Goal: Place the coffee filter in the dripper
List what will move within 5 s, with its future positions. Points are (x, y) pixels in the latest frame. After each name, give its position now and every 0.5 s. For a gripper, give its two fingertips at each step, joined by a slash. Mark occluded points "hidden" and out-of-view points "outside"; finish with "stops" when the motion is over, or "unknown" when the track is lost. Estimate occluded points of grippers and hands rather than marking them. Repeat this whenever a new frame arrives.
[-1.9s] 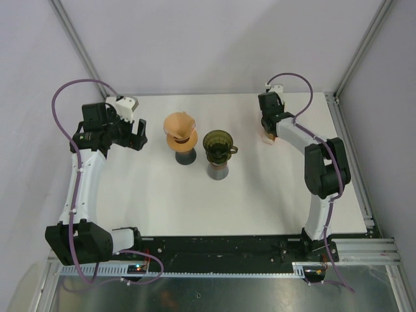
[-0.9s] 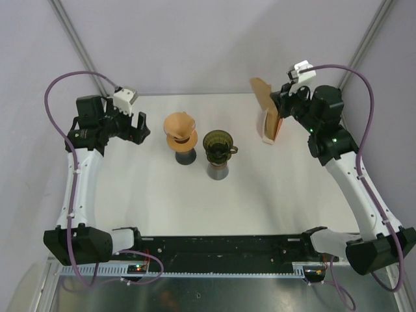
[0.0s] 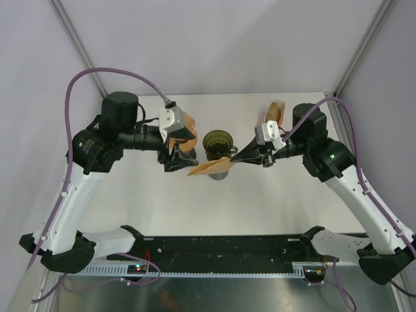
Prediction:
brown paper coffee filter: (212, 167) (211, 167) (210, 160) (208, 141) (207, 141) (207, 142) (209, 143) (212, 143) (217, 142) stops
robot's left gripper: (196, 138)/(199, 162) (199, 147)/(201, 164) (203, 160)/(203, 160) (200, 142)/(200, 142) (205, 140)/(205, 140) (205, 141)/(205, 141) (205, 132)/(205, 132) (205, 127)/(205, 127) (210, 131)/(210, 131) (211, 132)/(211, 132) (207, 132)/(212, 138)
robot's right gripper: (230, 159)/(230, 159) (229, 161)/(229, 161) (227, 160)/(227, 159) (223, 156)/(225, 131) (211, 159)/(211, 140) (213, 150)/(213, 149) (212, 156)/(212, 156) (214, 161)/(213, 147) (222, 154)/(224, 136) (224, 143)/(229, 129) (223, 137)/(229, 126)

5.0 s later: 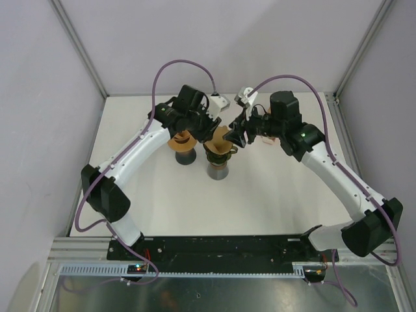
robot's left gripper: (207, 132)/(212, 138) (200, 124)/(213, 138) (175, 108)/(192, 120) (154, 108)/(172, 118) (152, 108)/(170, 119) (153, 110)/(171, 120) (155, 111)/(172, 121) stops
robot's right gripper: (223, 137)/(229, 126) (228, 129)/(228, 129) (223, 135)/(223, 135) (215, 140)/(215, 140) (217, 150)/(217, 150) (216, 152)/(216, 152) (215, 150)/(216, 149) (214, 148)/(218, 143) (215, 141)/(219, 135) (217, 138)/(218, 137) (219, 145)/(219, 145)

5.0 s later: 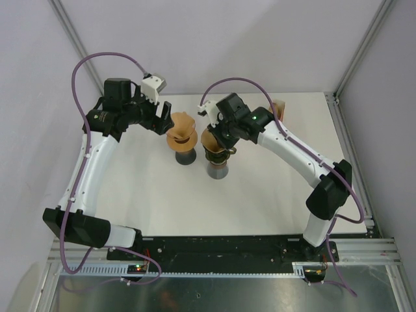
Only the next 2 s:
robot's left gripper: (156, 113)/(173, 124) (155, 113)/(173, 123) (125, 110)/(148, 115) (103, 137)/(125, 134) (112, 148)/(133, 143)
robot's right gripper: (219, 146)/(219, 145) (213, 134)/(222, 125) (261, 111)/(285, 104) (290, 132)/(313, 135) (295, 142)/(316, 146)

